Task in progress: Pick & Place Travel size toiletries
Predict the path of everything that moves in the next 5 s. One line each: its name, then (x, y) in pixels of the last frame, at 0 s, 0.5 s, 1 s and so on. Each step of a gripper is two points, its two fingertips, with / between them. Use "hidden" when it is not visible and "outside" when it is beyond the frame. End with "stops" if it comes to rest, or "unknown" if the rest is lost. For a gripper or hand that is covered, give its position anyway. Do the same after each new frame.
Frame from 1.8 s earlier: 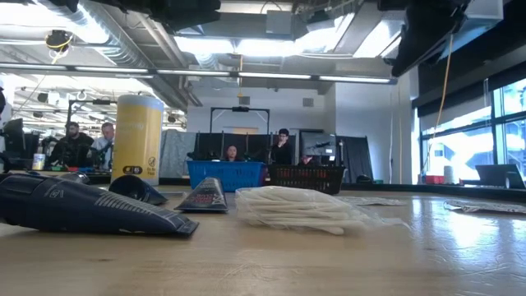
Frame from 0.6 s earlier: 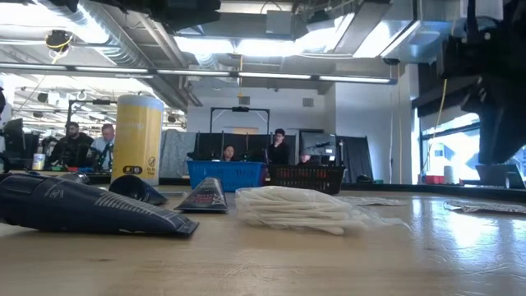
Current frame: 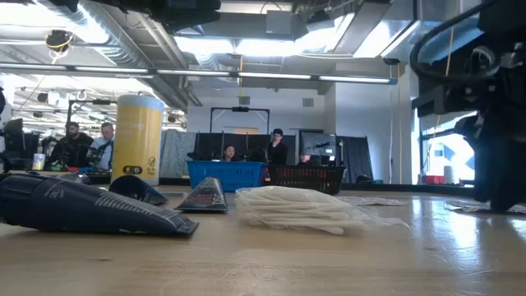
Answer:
white sachet: (488, 207) (490, 207) (491, 206) (486, 202) (466, 188) (466, 196) (467, 205) (471, 205) (476, 204) (481, 203) (484, 204)
robot's right gripper: (495, 211)/(479, 201) (483, 211)/(474, 204) (479, 211)/(479, 211) (469, 192)/(469, 192) (447, 165)/(447, 165) (441, 147)/(441, 147) (434, 160)/(431, 158) (444, 200)/(434, 191) (449, 218)/(442, 213) (448, 213)/(446, 213) (456, 215)/(452, 214)

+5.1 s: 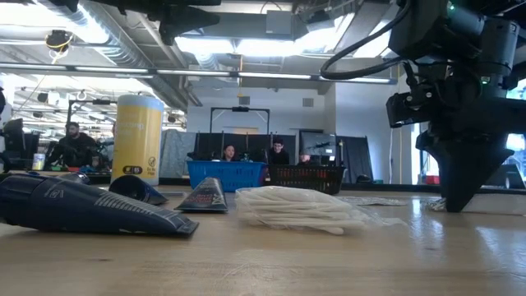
white sachet: (485, 204) (486, 204) (487, 203) (438, 158) (365, 120) (310, 118) (305, 156) (308, 164) (308, 175) (307, 182) (307, 183)
robot's right gripper: (457, 215)/(453, 214) (454, 215)/(450, 213) (456, 213)/(454, 213) (439, 167)/(438, 167) (345, 116)/(345, 115) (295, 111)/(295, 111) (290, 152)/(290, 152) (296, 161)/(296, 161) stops

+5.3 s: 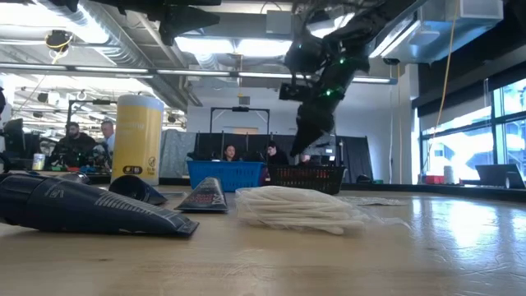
robot's right gripper: (292, 154)/(292, 153) (294, 119)/(293, 119) (322, 113)/(322, 113) (357, 135)/(356, 135) (400, 176)/(400, 175) (410, 178)/(416, 182) (409, 188)/(421, 196) (394, 194)/(410, 205) (398, 200)/(407, 206) (406, 206)/(407, 206) (398, 187)/(398, 187)

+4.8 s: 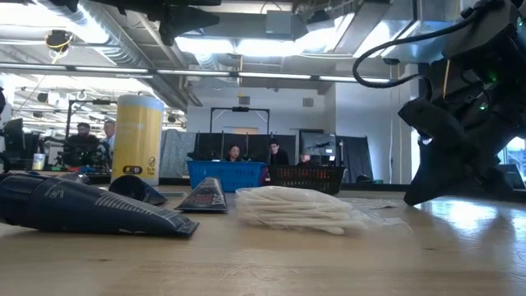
printed white sachet: (367, 203) (367, 203) (367, 203) (367, 203) (367, 203) (364, 203) (363, 203) (353, 195) (335, 181) (319, 165) (303, 149)
robot's right gripper: (406, 202)/(406, 202) (397, 182)/(397, 182) (416, 196)/(426, 202) (404, 188)/(422, 201) (390, 197)/(404, 207) (397, 203)/(404, 208) (404, 208)/(404, 209) (400, 205)/(400, 205) (367, 169)/(367, 169) (331, 137)/(331, 137) (319, 121)/(319, 121)

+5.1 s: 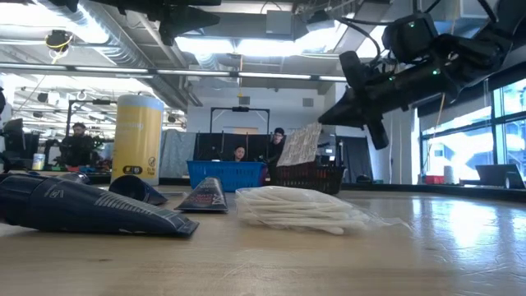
printed white sachet: (300, 146) (313, 154) (297, 159) (290, 158) (287, 161) (290, 169) (292, 178) stops
robot's right gripper: (319, 121)/(319, 121) (326, 131)/(326, 131) (306, 139)/(306, 139) (288, 126)/(289, 126) (303, 146)/(303, 146) (312, 158)/(312, 158) (312, 157)/(317, 159) (300, 117)/(310, 123) (314, 140)/(315, 140) (330, 170)/(330, 170) (336, 172)/(336, 172)

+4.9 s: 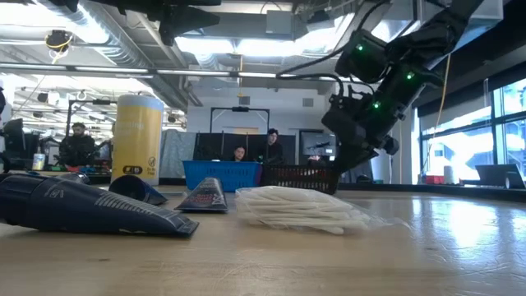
white sachet: (301, 183) (303, 183) (303, 183) (303, 183) (303, 183) (311, 183) stops
printed white sachet: (293, 178) (296, 178) (296, 178) (296, 178) (296, 178) (303, 178) stops
black plastic basket: (299, 179) (302, 179) (302, 179) (302, 179) (302, 179) (309, 180) stops
blue plastic basket: (220, 176) (220, 176) (220, 176) (220, 176) (223, 176) (231, 176) stops
robot's left gripper: (221, 21)/(222, 4) (221, 21)/(222, 4) (219, 30)/(221, 13) (176, 129)/(188, 126) (166, 169)/(181, 169) (167, 164)/(182, 162) (208, 74)/(216, 60) outside outside outside outside
robot's right gripper: (335, 173)/(335, 173) (334, 168)/(334, 168) (342, 96)/(342, 96) (354, 70)/(354, 70) (355, 71)/(355, 71) (355, 73)/(356, 73) (355, 74)/(355, 74) (354, 74)/(354, 74) (346, 57)/(346, 57) outside (339, 14)/(339, 14)

